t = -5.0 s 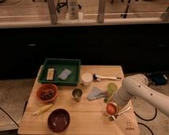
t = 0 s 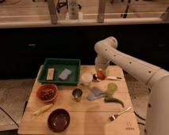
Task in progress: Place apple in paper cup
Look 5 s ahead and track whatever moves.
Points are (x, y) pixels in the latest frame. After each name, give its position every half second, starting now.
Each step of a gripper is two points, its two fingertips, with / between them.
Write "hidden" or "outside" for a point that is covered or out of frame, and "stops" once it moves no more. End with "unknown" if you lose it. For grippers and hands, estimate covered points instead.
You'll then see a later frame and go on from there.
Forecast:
red apple: (101, 75) (100, 74) (99, 73) (97, 73) (96, 72) (95, 72) (94, 71) (93, 71) (91, 70) (90, 70) (89, 69)
robot's right gripper: (99, 75)/(98, 74) (98, 74)/(97, 73) (97, 73)/(95, 72) (95, 72)/(93, 71) (93, 71)/(91, 71) (91, 71)/(89, 70) (89, 70)/(88, 70) (89, 70)/(87, 69) stops

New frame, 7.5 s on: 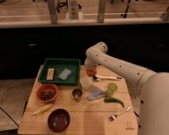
red apple: (91, 72) (91, 72) (90, 72) (88, 73) (87, 75) (87, 76) (86, 77) (85, 78) (84, 78) (84, 79) (85, 82)
robot's right gripper: (88, 73)/(87, 73) (88, 73)/(86, 73) (87, 73)/(86, 72) (86, 73)/(84, 73) (85, 75)/(84, 75) (85, 77)/(83, 76) (84, 78)/(82, 77) (86, 80)/(79, 77) (90, 81)/(75, 75) stops

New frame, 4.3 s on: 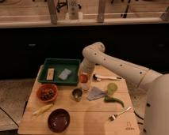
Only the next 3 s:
red apple: (84, 78) (85, 81) (86, 82) stops

